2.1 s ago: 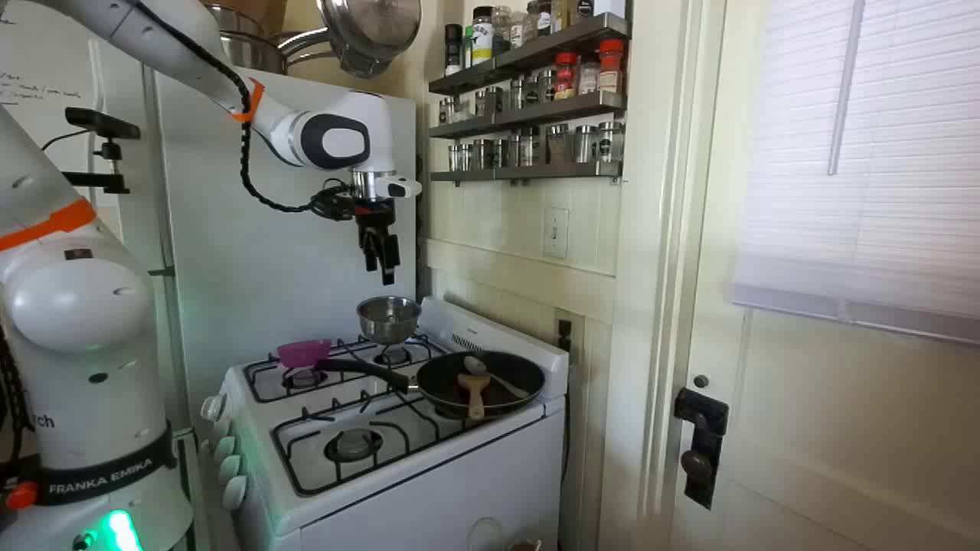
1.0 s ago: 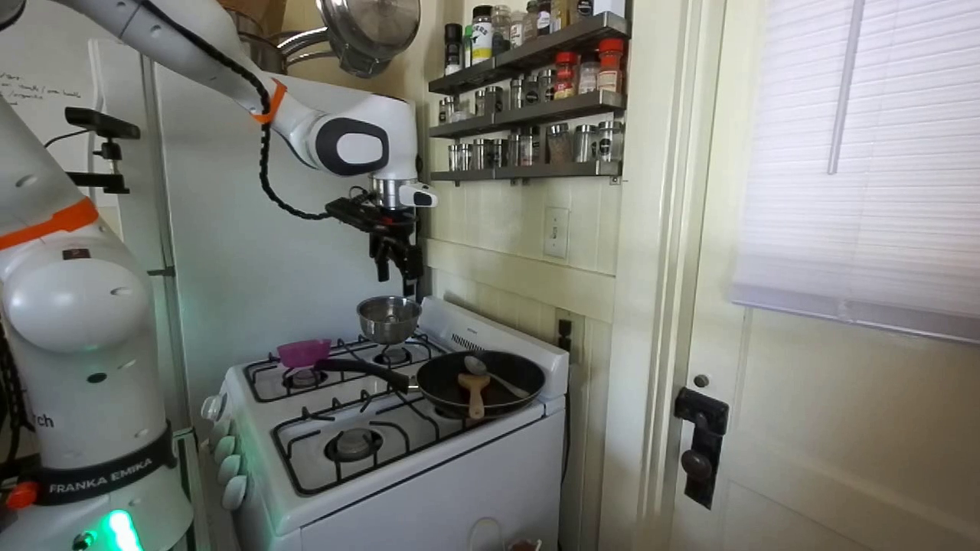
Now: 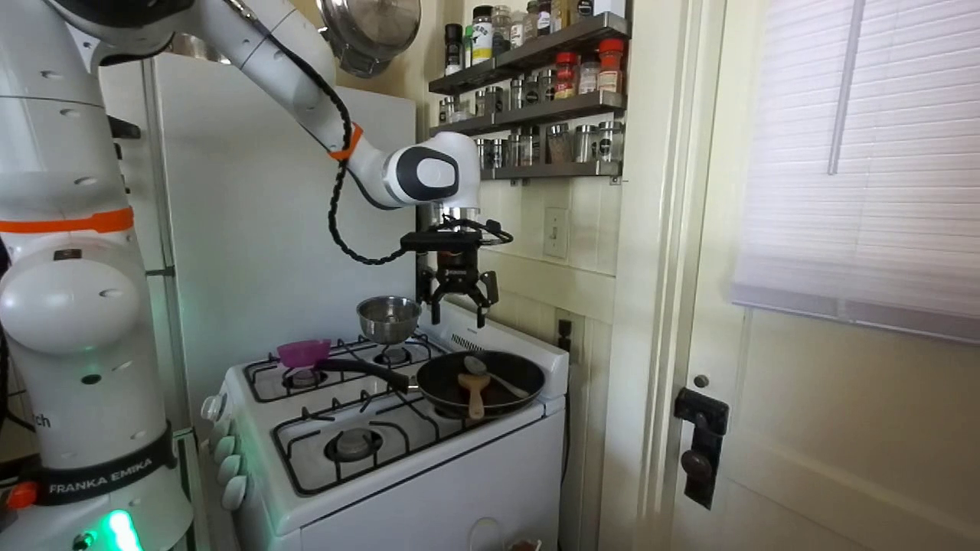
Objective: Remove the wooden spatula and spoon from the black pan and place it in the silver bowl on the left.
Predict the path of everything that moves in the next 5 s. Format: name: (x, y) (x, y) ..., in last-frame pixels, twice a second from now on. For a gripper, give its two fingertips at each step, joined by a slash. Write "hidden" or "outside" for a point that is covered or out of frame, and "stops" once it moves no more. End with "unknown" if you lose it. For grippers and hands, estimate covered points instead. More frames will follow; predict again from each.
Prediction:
wooden spatula: (475, 393) (475, 393) (475, 393) (476, 393) (481, 392) (472, 368) (458, 336) (436, 304) (413, 298) (405, 300) (400, 304)
gripper: (480, 327)/(438, 324) (483, 349)/(438, 348) (498, 379)/(452, 379) (502, 393)/(469, 394) (492, 394)/(482, 395) (494, 355)/(483, 356) (466, 340)/(455, 341) (445, 308)/(434, 309) (422, 295)/(412, 295) (424, 290)/(416, 291) (404, 294)/(397, 295)

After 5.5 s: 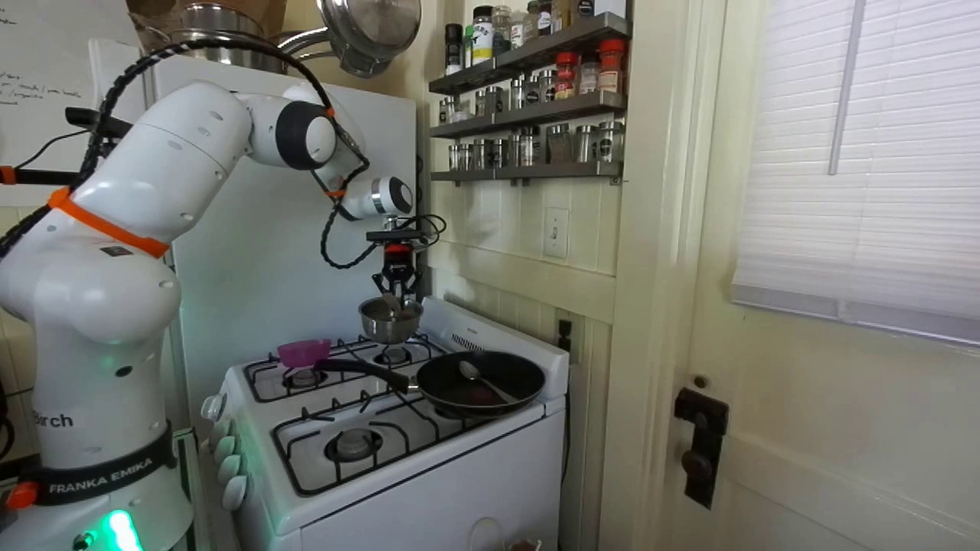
gripper: (404, 309)/(397, 310) (398, 308)/(391, 309) (390, 310)/(383, 310) (391, 313)/(376, 312) (402, 308)/(370, 307) (418, 291)/(388, 291) (452, 284)/(425, 282) (476, 287)/(446, 287) (456, 321)/(419, 317) (458, 367)/(410, 364) (491, 362)/(440, 364)

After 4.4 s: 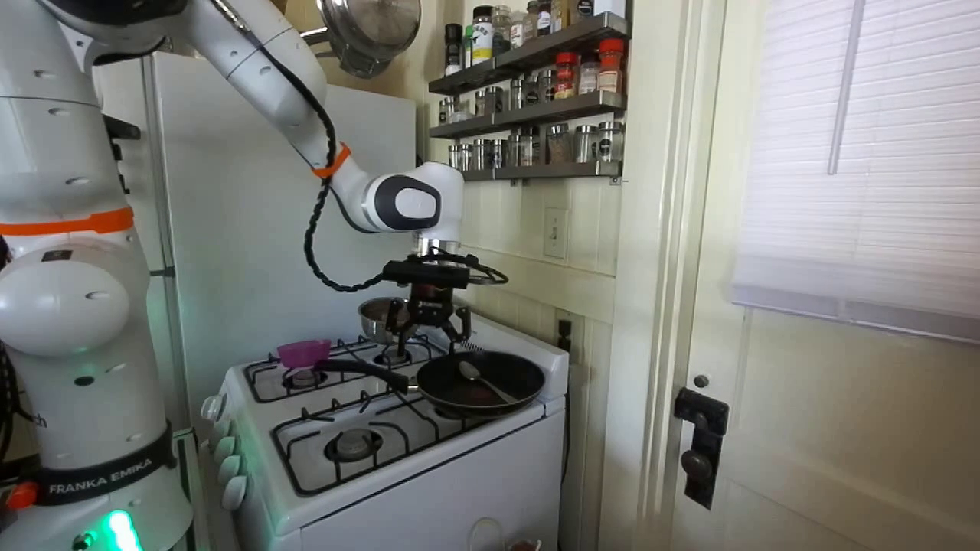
metal spoon: (484, 381) (484, 381) (484, 381) (484, 381) (484, 381) (485, 381) (485, 381) (483, 380) (482, 380) (477, 368) (467, 335)
gripper: (450, 361)/(403, 356) (491, 362)/(440, 364) (499, 342)/(454, 351) (486, 361)/(445, 370) (497, 372)/(459, 382) (495, 367)/(459, 378) (493, 382)/(467, 390) (494, 381)/(476, 386) (487, 383)/(483, 384) (474, 377)/(471, 378) (471, 338)/(467, 340)

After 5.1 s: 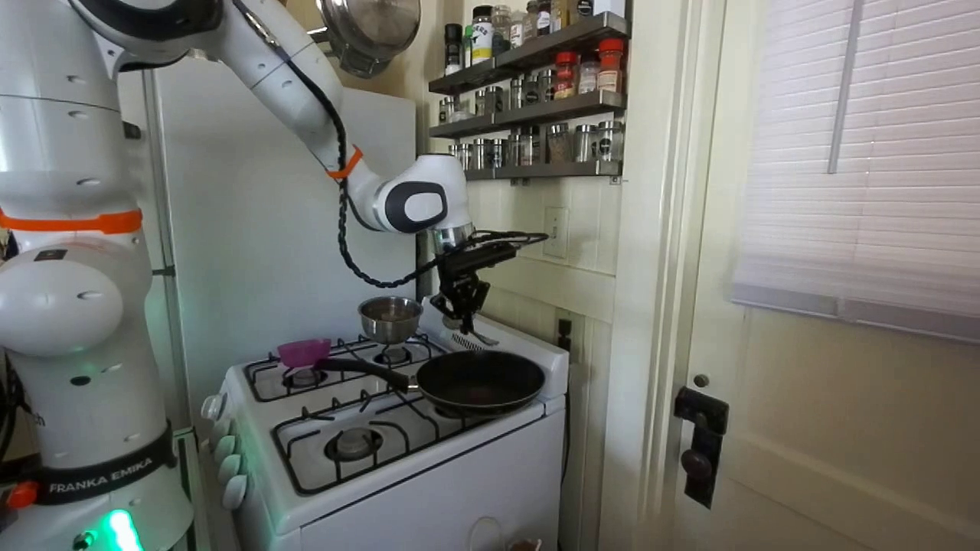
metal spoon: (465, 331) (429, 307) (412, 298) (411, 300) (411, 301) (410, 302) (403, 309) (398, 312) stops
gripper: (469, 332)/(465, 333) (439, 302)/(436, 304) (415, 296)/(412, 297) (427, 311)/(424, 312) (431, 302)/(428, 303) (422, 305)/(419, 305) (416, 312)/(414, 313) (413, 313)/(406, 315) (418, 305)/(395, 311) (422, 285)/(392, 293) (414, 277)/(380, 290)

